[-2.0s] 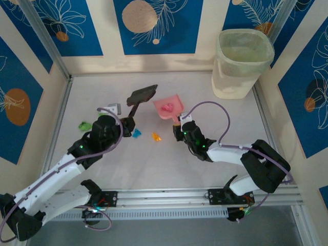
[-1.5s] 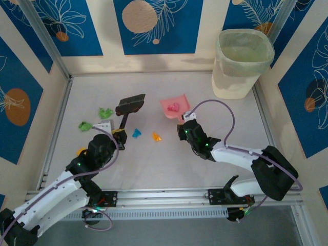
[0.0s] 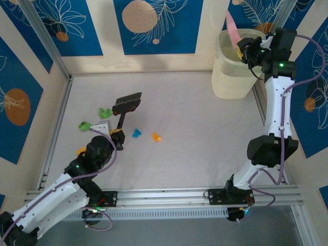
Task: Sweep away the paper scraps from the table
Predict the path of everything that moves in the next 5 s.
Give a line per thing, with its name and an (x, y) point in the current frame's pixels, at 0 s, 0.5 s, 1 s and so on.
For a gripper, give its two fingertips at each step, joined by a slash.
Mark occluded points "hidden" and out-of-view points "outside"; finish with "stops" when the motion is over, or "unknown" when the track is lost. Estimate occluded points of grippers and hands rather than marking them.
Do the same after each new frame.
dark brown hand brush: (126, 108) (126, 108) (125, 107) (124, 107) (128, 108) (145, 114) (151, 122) (155, 130) (160, 136) (162, 140) (159, 144)
pink dustpan: (233, 32) (240, 37) (242, 36) (201, 55) (188, 116) (185, 144) (177, 155) (172, 158) (172, 156) stops
orange paper scrap: (156, 137) (156, 137) (156, 137) (156, 137) (156, 137) (156, 137) (156, 137) (156, 137) (156, 141) (158, 144) (162, 144)
robot's left gripper: (117, 130)/(121, 130) (117, 130)/(121, 130) (116, 130)/(120, 129) (116, 130)/(120, 129) (116, 131)/(120, 130) (134, 132)/(138, 132) (139, 129)/(144, 130) (141, 135)/(145, 136) (147, 141)/(151, 142) (141, 138)/(145, 139) (137, 146)/(141, 147)
robot's right gripper: (237, 44)/(238, 49) (242, 46)/(241, 51) (247, 48)/(245, 53) (207, 64)/(209, 67) (196, 130)/(200, 130) (194, 151)/(198, 151) (187, 165)/(191, 163) (185, 169)/(189, 167) stops

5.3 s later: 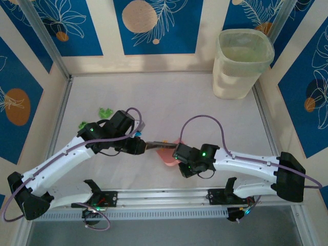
dark brown hand brush: (158, 146) (163, 147) (166, 143) (172, 138) (171, 130) (172, 126) (147, 114) (134, 116) (130, 115) (128, 114) (126, 113)
pink dustpan: (172, 153) (175, 149) (177, 142) (180, 136) (182, 133) (184, 131) (193, 119) (195, 93) (204, 71) (216, 50) (227, 29)
orange paper scrap: (163, 145) (171, 146) (174, 145) (178, 139) (181, 130) (184, 131) (195, 126) (197, 100) hidden hidden hidden
robot's left gripper: (140, 148)/(144, 149) (144, 149)/(148, 150) (144, 146)/(148, 147) (144, 142)/(147, 143) (142, 137)/(145, 137) (142, 134)/(145, 134) (125, 131)/(129, 132) (117, 135)/(121, 135) (118, 138)/(122, 137) (115, 136)/(118, 136) (114, 137)/(118, 136)
robot's right gripper: (185, 170)/(189, 169) (185, 167)/(189, 165) (187, 161)/(191, 160) (189, 157)/(193, 155) (190, 154)/(194, 153) (191, 153)/(195, 151) (197, 143)/(201, 143) (198, 120)/(203, 120) (201, 73)/(204, 74) (219, 43)/(220, 48) (224, 38)/(223, 43)

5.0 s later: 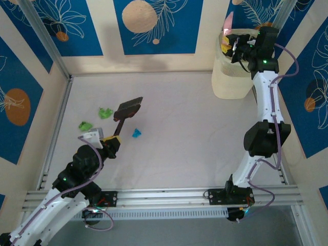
dark brown hand brush: (126, 113) (122, 113) (116, 113) (114, 115) (116, 117) (122, 119) (126, 117) (127, 118) (129, 122) (129, 126) (130, 130)
pink dustpan: (227, 29) (221, 23) (183, 76) (169, 118) (159, 137) (159, 148) (161, 154) (154, 149) (149, 145) (147, 143) (147, 142)
robot's left gripper: (114, 137)/(118, 136) (113, 137)/(116, 136) (107, 138)/(110, 137) (106, 138)/(110, 137) (109, 138)/(113, 138) (115, 137)/(119, 136) (118, 134)/(122, 134) (118, 133)/(122, 133) (118, 137)/(122, 136) stops
robot's right gripper: (224, 39)/(223, 43) (223, 37)/(222, 42) (181, 96)/(184, 96) (177, 151)/(180, 149) (176, 155)/(179, 152) (175, 163)/(178, 160) (177, 168)/(180, 166) (171, 163)/(174, 160) (165, 156)/(168, 153) stops

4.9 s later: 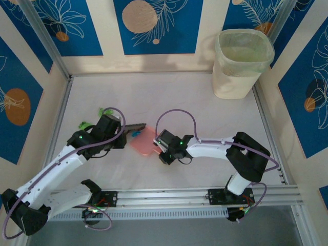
dark brown hand brush: (130, 129) (135, 132) (144, 134) (150, 128) (134, 118) (138, 124) (146, 124) stops
pink dustpan: (146, 141) (149, 142) (152, 139) (155, 137) (165, 126) (180, 108) (195, 73) (212, 48) (232, 38) (236, 38) (236, 38)
blue paper scrap: (136, 133) (137, 136) (142, 139) (150, 134) (160, 123) (189, 109) (202, 77) (218, 55) (237, 47) (241, 47) hidden
robot's left gripper: (118, 138)/(123, 138) (121, 140)/(125, 140) (129, 142)/(133, 142) (130, 138)/(134, 138) (119, 135)/(123, 134) (125, 139)/(129, 139) (133, 139)/(136, 139) stops
robot's right gripper: (164, 157)/(166, 155) (165, 159)/(168, 156) (167, 154)/(170, 152) (170, 153)/(173, 151) (175, 146)/(179, 145) (185, 130)/(189, 130) (193, 96)/(197, 97) (206, 67)/(209, 69) (226, 57)/(228, 60) (232, 52)/(232, 57) (232, 51)/(231, 56)

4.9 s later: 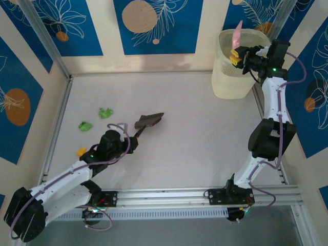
dark brown hand brush: (147, 123) (146, 123) (142, 122) (128, 117) (110, 115) (97, 114) (97, 114) (103, 113) (113, 112) (123, 116) (121, 112)
pink dustpan: (237, 39) (230, 36) (212, 40) (178, 82) (154, 113) (141, 131) (133, 136) (129, 133) (130, 130) (134, 124) (137, 123)
green paper scrap: (106, 113) (106, 113) (106, 113) (106, 113) (106, 113) (106, 113) (106, 113) (108, 112) (117, 110) (128, 108) (130, 108)
robot's left gripper: (133, 139)/(136, 139) (133, 139)/(136, 139) (130, 138)/(134, 138) (121, 136)/(125, 135) (102, 135)/(106, 133) (97, 129)/(102, 128) (96, 127)/(100, 125) (100, 126)/(104, 123) (109, 125)/(112, 123) (115, 131)/(118, 129) (112, 126)/(115, 124)
robot's right gripper: (232, 51)/(231, 56) (232, 50)/(231, 54) (209, 54)/(210, 57) (175, 107)/(179, 107) (169, 133)/(173, 131) (158, 150)/(161, 147) (151, 149)/(154, 146) (147, 146)/(149, 143) (148, 143)/(150, 140) (151, 139)/(154, 137) (153, 139)/(156, 137)

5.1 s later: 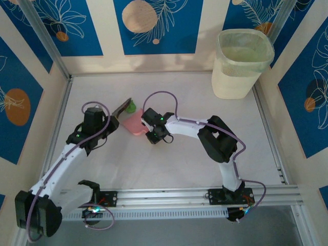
dark brown hand brush: (119, 111) (126, 111) (133, 111) (138, 113) (135, 115) (122, 112) (122, 114) (122, 116) stops
pink dustpan: (137, 123) (139, 122) (141, 122) (144, 122) (145, 122) (146, 114) (163, 96) (180, 77) (201, 60) (224, 43) (238, 38)
green paper scrap: (130, 108) (135, 109) (141, 110) (145, 112) (147, 113) (148, 106) (166, 89) (184, 72) (205, 58) (230, 47) (244, 46)
robot's left gripper: (112, 123)/(115, 121) (118, 115)/(121, 113) (123, 116)/(126, 114) (124, 126)/(127, 124) (121, 129)/(124, 127) (108, 126)/(112, 124) (107, 133)/(111, 131) (112, 134)/(115, 132) (113, 134)/(117, 132) stops
robot's right gripper: (153, 139)/(156, 137) (154, 139)/(157, 137) (155, 138)/(159, 136) (158, 138)/(161, 136) (159, 138)/(162, 136) (157, 135)/(160, 133) (164, 127)/(168, 126) (179, 103)/(183, 102) (204, 77)/(208, 78) (221, 64)/(225, 66) (231, 58)/(233, 62)

